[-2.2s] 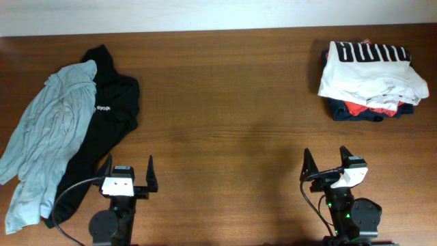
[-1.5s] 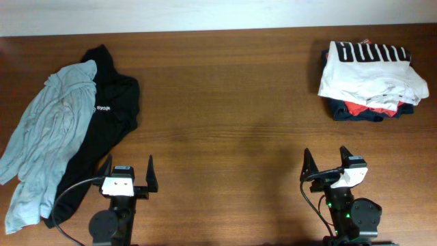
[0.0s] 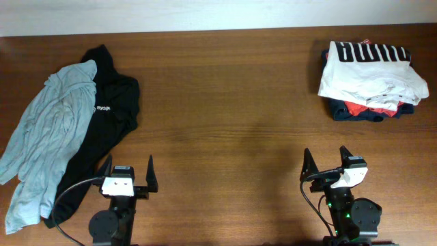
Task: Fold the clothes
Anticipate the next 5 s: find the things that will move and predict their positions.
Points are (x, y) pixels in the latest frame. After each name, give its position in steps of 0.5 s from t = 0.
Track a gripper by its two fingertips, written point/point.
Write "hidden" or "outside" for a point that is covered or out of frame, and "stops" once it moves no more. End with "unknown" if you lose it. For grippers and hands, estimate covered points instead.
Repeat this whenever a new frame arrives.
light blue t-shirt: (50, 140) (50, 140) (50, 140) (50, 140) (50, 140) (50, 140) (50, 140) (50, 140) (49, 134) (48, 122) (48, 119)
black garment with white logo: (96, 128) (96, 128) (96, 128) (96, 128) (96, 128) (96, 128) (96, 128) (96, 128) (92, 127) (83, 128) (78, 129)
robot's left gripper: (110, 156)/(148, 156) (109, 156)/(147, 156) (101, 155)/(140, 152) (93, 137)/(135, 135) (101, 87)/(141, 87) (88, 74)/(125, 70) (54, 86)/(85, 75) (73, 96)/(94, 88) (74, 85)/(79, 84) (57, 63)/(59, 63) (59, 64)/(59, 64)
robot's right gripper: (307, 150)/(341, 147) (307, 150)/(341, 147) (309, 145)/(344, 141) (311, 108)/(348, 100) (304, 75)/(338, 69) (290, 78)/(318, 76) (271, 86)/(297, 83) (267, 86)/(293, 82) stops

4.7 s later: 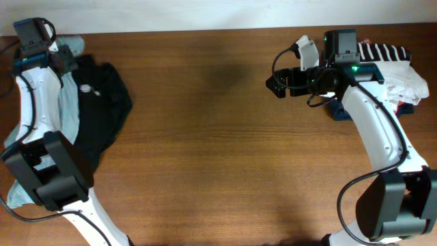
light blue t-shirt: (47, 117) (48, 121) (106, 102) (165, 82) (176, 56) (173, 55) (158, 65) (178, 62) (168, 65) (168, 63) (172, 61)
robot's left gripper: (55, 65)/(62, 63) (60, 65)/(60, 65) (49, 0)/(49, 0) outside outside outside outside outside (146, 1)/(146, 1) (142, 6)/(142, 6) (153, 7)/(153, 7)
robot's right gripper: (267, 84)/(292, 80) (267, 84)/(292, 80) (271, 84)/(296, 80) (303, 83)/(333, 78) (267, 100)/(286, 86) (247, 69)/(262, 63) (218, 85)/(232, 80) (209, 84)/(226, 77) (213, 84)/(213, 84) (226, 78)/(232, 77) (198, 82)/(210, 77)

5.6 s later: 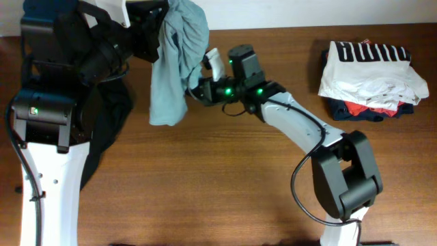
light blue t-shirt: (178, 59) (185, 92) (196, 117) (210, 114) (211, 114) (212, 113) (212, 113) (212, 113) (215, 108) (229, 83) (239, 90)
robot's left gripper: (162, 5)/(162, 5) (136, 28)/(136, 28) (132, 39)/(148, 38) (150, 51)/(164, 52) (208, 70)/(218, 73) (224, 79)/(236, 87) (237, 78)/(248, 88) (237, 87)/(247, 96) (237, 83)/(237, 83) (211, 19)/(211, 19) (176, 1)/(176, 1)
robot's right gripper: (189, 90)/(190, 90) (235, 80)/(236, 80) (257, 69)/(257, 69) (263, 67)/(264, 67) (264, 68)/(264, 68) (273, 70)/(274, 70) (271, 70)/(272, 70) (271, 70)/(272, 70) (274, 70)/(275, 69) (294, 46)/(294, 46) (314, 40)/(314, 39)

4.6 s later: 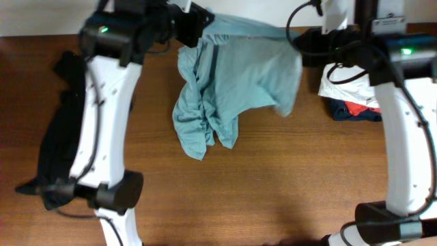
light blue t-shirt: (231, 79) (241, 92) (248, 104) (236, 114) (234, 94) (221, 89) (217, 92) stops
robot's left gripper: (208, 13)/(208, 13) (171, 4)/(171, 4) (149, 35)/(149, 35) (134, 55)/(134, 55) (168, 2)/(168, 2) outside (141, 29)/(177, 38) (138, 61)/(168, 68) (152, 70)/(175, 74) (162, 83)/(174, 83) (169, 80)/(169, 80)
robot's right gripper: (296, 41)/(297, 41) (317, 42)/(317, 42) (348, 76)/(348, 75) (350, 80)/(351, 79) (308, 28)/(308, 28) outside (272, 39)/(303, 35) (246, 77)/(273, 67) (245, 84)/(270, 75) (237, 90)/(259, 81) (223, 110)/(242, 102)

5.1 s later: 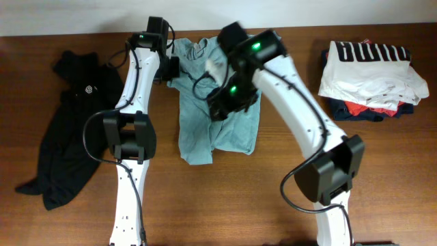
light blue t-shirt: (217, 92) (217, 92) (217, 91) (215, 91) (213, 82) (214, 64) (212, 68) (208, 87) (203, 106) (205, 118) (212, 124)
robot's left gripper: (170, 77)/(170, 77) (165, 47)/(165, 47) (165, 47)/(165, 47) (162, 37)/(162, 37) (141, 26)/(141, 26) (118, 2)/(118, 2) outside (69, 14)/(69, 14) (50, 46)/(50, 46) (45, 72)/(45, 72) (113, 48)/(113, 48)
robot's right gripper: (212, 119)/(230, 110) (197, 128)/(214, 118) (195, 139)/(210, 130) (190, 148)/(194, 145) (209, 136)/(209, 136) (282, 68)/(282, 68) (332, 61)/(332, 61) (345, 69)/(345, 69) (363, 88)/(363, 88) (370, 132)/(371, 131) (329, 94)/(329, 94)

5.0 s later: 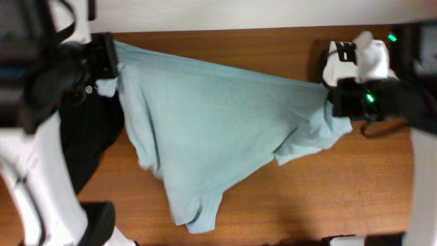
light blue t-shirt: (212, 124) (218, 109) (219, 109) stops
robot's left gripper: (113, 48)/(113, 48) (142, 41)/(142, 41) (141, 33)/(163, 31) (131, 45)/(164, 43) (129, 47)/(170, 48) (154, 76)/(193, 77) (169, 135)/(204, 139) (179, 177)/(209, 176) (179, 193)/(201, 191) (192, 190)/(192, 190) (186, 174)/(187, 174)
robot's right gripper: (329, 94)/(329, 94) (301, 73)/(301, 73) (290, 39)/(308, 39) (308, 44)/(341, 47) (312, 47)/(348, 51) (324, 70)/(366, 76) (310, 106)/(347, 112) (304, 113)/(339, 119) (304, 112)/(338, 118) (296, 111)/(328, 114) (279, 126)/(306, 127)

